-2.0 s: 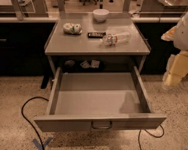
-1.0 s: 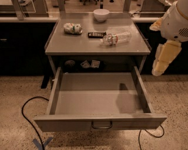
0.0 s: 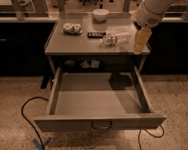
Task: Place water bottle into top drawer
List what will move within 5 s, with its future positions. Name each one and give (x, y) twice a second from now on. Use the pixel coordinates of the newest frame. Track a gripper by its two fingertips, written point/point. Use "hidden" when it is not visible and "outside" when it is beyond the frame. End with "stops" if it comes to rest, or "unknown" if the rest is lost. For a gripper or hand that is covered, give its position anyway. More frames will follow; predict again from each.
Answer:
clear plastic water bottle: (116, 39) (116, 39) (116, 39) (116, 39) (116, 39) (116, 39) (116, 39) (116, 39) (116, 39) (117, 41) (117, 42)
robot gripper: (137, 53)/(131, 18) (135, 52)/(129, 17) (130, 49)/(124, 16) (125, 49)/(117, 19) (120, 50)/(112, 23) (119, 51)/(111, 24) (117, 51)/(109, 25) (116, 52)/(109, 27) (115, 53)/(108, 29) (115, 52)/(109, 33) (115, 52)/(110, 37)

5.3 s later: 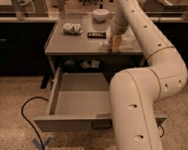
clear plastic water bottle: (117, 44) (116, 46) (115, 47) (114, 47) (117, 38) (121, 42) (121, 49) (120, 55) (117, 63) (112, 73) (109, 80)
robot gripper: (115, 52)/(111, 40) (112, 53)/(109, 41) (110, 54)/(108, 43) (109, 54)/(106, 42) (110, 45)/(107, 32) (114, 48)/(112, 35) (113, 55)/(112, 42) (111, 61)/(111, 48) (109, 68)/(109, 56) (106, 78)/(105, 66) (104, 85)/(103, 73)

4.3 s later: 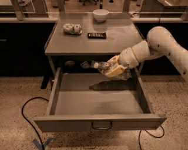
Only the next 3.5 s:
clear plastic water bottle: (113, 71) (110, 77) (106, 85) (101, 93) (99, 97) (98, 99) stops
robot gripper: (106, 76)/(106, 64) (104, 82)/(103, 71) (100, 90)/(99, 79) (95, 99)/(93, 88) (93, 103)/(91, 92) (92, 105)/(90, 92) (93, 106)/(90, 92) (93, 106)/(90, 92)

